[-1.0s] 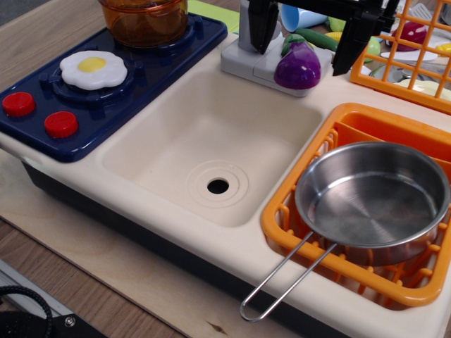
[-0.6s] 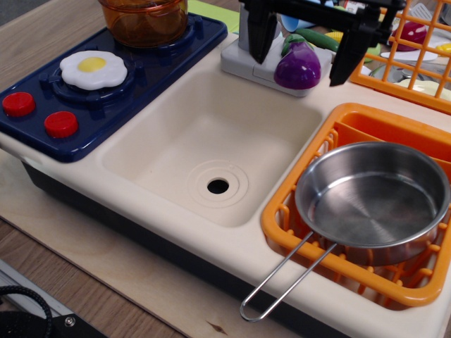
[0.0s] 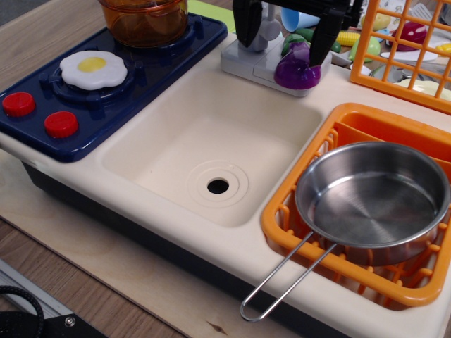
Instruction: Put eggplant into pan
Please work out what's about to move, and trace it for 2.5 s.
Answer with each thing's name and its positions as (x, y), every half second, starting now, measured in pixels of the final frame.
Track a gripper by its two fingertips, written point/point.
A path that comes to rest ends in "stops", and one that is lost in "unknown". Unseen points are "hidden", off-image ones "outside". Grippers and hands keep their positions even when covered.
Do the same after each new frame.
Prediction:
purple toy eggplant: (297, 64) (294, 63) (290, 62) (308, 71) (356, 84) (411, 132)
black robot gripper: (246, 46)/(311, 67) (248, 60)/(311, 77) (251, 73)/(311, 88) (275, 88)/(331, 101) (321, 104)/(385, 115) (371, 162)/(440, 168)

